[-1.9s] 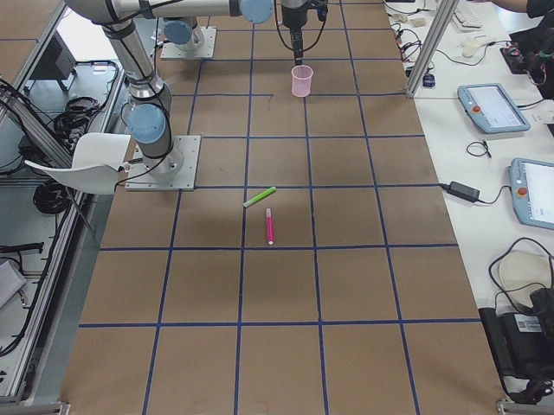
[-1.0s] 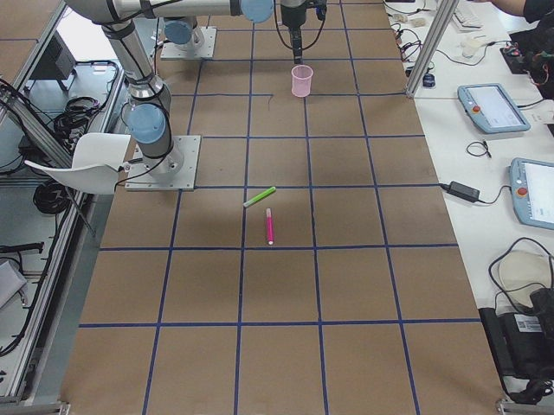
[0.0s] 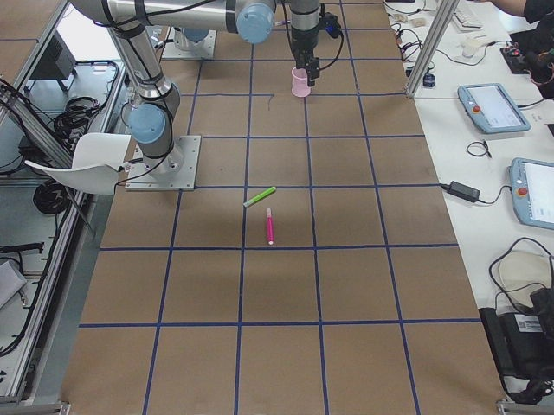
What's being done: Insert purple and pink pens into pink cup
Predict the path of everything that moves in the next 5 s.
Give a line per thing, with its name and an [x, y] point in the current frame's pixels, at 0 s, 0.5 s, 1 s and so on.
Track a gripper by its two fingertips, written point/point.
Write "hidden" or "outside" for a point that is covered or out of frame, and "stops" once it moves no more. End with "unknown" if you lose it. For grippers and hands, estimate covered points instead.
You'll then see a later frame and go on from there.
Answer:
left gripper: [312, 86]/[301, 74] [308, 138]/[288, 120] [297, 177]/[277, 163] [285, 214]/[266, 205] [280, 229]/[261, 224] [278, 232]/[260, 231] [274, 233]/[264, 233] stops

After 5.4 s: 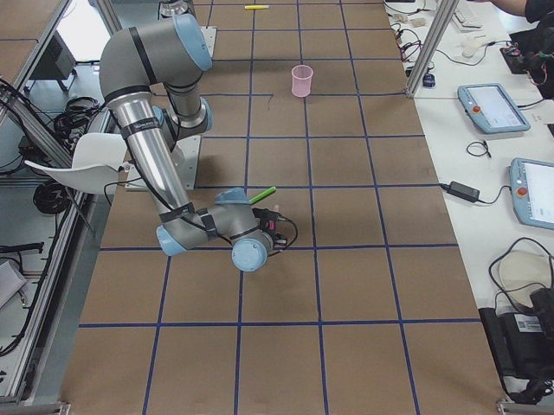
pink pen: [273, 222] [282, 172] [292, 123] [298, 86] [299, 70] [300, 67] [301, 69] [301, 78] stops
left gripper: [274, 230]/[268, 228] [283, 181]/[277, 179] [291, 132]/[285, 129] [296, 92]/[290, 89] [298, 70]/[292, 68] [298, 63]/[293, 62] [301, 59]/[293, 59] [308, 61]/[292, 61] [313, 63]/[297, 58] [318, 64]/[304, 54] [311, 65]/[304, 56]

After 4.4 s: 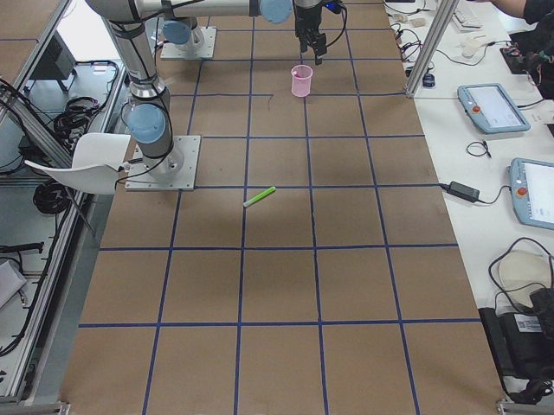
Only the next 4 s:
purple pen: hidden hidden [327, 48] [320, 54] [314, 60] [309, 69] [304, 78] stops
left gripper: [319, 64]/[304, 54] [312, 65]/[304, 56] [306, 66]/[304, 58] stops
right gripper: outside outside [336, 41]/[334, 37] [330, 47]/[327, 43] [324, 53]/[321, 48] [322, 57]/[316, 50] [319, 61]/[311, 52] outside outside

